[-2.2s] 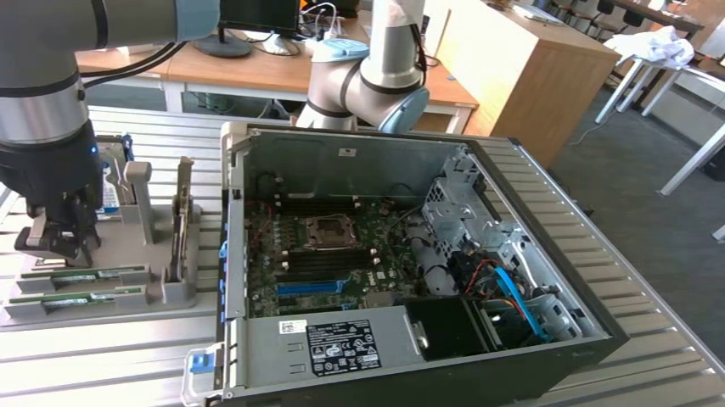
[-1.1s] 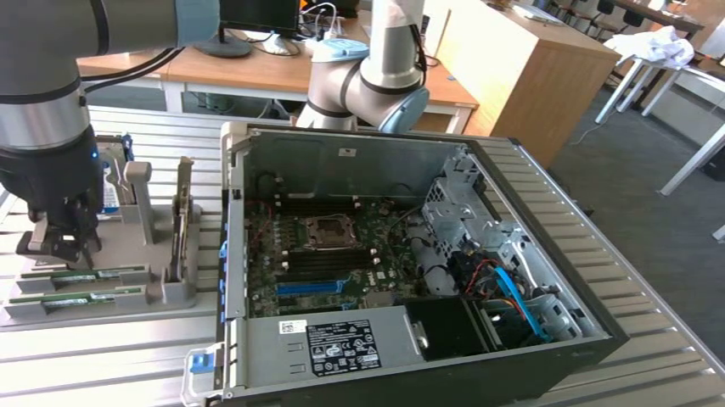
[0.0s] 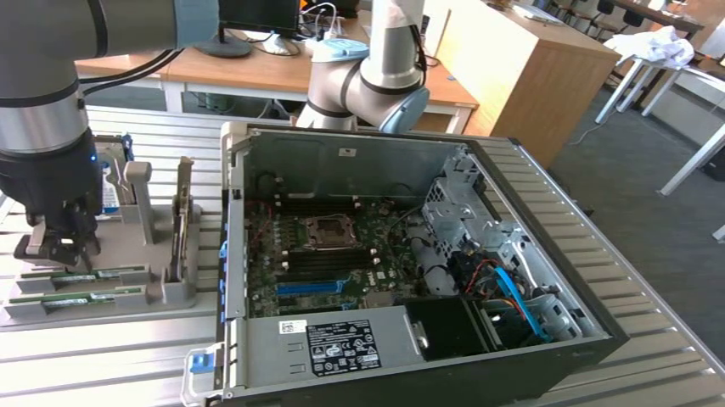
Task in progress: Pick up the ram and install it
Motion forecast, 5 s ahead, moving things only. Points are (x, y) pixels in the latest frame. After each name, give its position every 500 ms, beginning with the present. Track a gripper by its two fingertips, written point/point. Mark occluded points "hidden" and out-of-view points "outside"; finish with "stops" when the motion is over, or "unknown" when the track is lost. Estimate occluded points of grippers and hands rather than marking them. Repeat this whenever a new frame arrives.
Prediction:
gripper: (89, 255)/(81, 271) (89, 256)/(82, 272) (90, 259)/(83, 275) (91, 262)/(84, 278) (92, 264)/(85, 280) (93, 267)/(86, 282) (94, 269)/(87, 284) stops

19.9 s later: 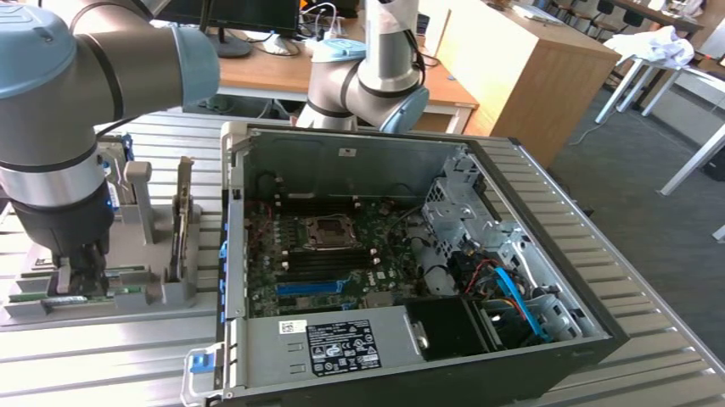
green RAM stick: (76, 295) (75, 294) (75, 292) (74, 290) (74, 287) (73, 284) (72, 280) (71, 277) (69, 273) (68, 268) (66, 263)
gripper: (97, 292)/(97, 293) (97, 290)/(96, 291) (96, 288)/(96, 289) (96, 285)/(96, 287) (96, 282)/(96, 284) (96, 279)/(95, 280) (95, 275)/(95, 276) (95, 271)/(94, 272) (94, 267)/(93, 268) (93, 263)/(92, 264) (91, 258)/(91, 260)

